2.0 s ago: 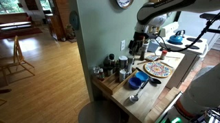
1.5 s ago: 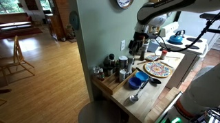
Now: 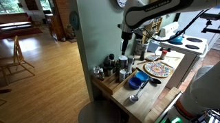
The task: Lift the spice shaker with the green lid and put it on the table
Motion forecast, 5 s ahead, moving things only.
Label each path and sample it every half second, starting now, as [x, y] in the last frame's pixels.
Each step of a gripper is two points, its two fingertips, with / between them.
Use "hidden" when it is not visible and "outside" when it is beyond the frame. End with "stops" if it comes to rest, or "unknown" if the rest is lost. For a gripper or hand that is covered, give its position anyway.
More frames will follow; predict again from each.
spice shaker with green lid: [117, 69] [117, 69] [117, 69] [117, 69] [117, 69] [117, 69] [117, 69] [117, 69] [117, 69] [117, 68] [119, 63]
gripper: [125, 49]/[123, 55] [121, 50]/[121, 55] [121, 51]/[122, 57] [119, 54]/[120, 60] [118, 56]/[119, 62] [117, 58]/[119, 64] [117, 59]/[119, 66] [117, 62]/[118, 66] [117, 61]/[119, 66] [117, 62]/[118, 65] [118, 60]/[119, 63]

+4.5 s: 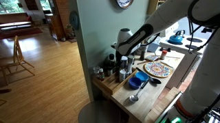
spice shaker with green lid: [117, 69] [119, 63] [121, 57] [125, 51] [131, 45] [136, 46] [139, 49] [139, 52] [140, 54] [139, 56] [138, 56]
gripper: [117, 62]/[118, 65] [118, 60]/[119, 63] [120, 54]/[121, 56] [127, 45]/[126, 46] [134, 39]/[132, 40] [141, 41]/[137, 42] [142, 47]/[138, 47] [144, 48]/[140, 48] [143, 51]/[139, 52] [142, 54]/[138, 54] [141, 53]/[137, 53]

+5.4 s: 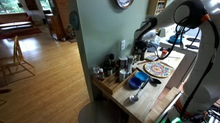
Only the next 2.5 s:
gripper: [141, 55]/[137, 54] [140, 55]/[136, 55] [141, 54]/[135, 53] [142, 51]/[134, 50] [145, 48]/[137, 48] [150, 46]/[144, 49]

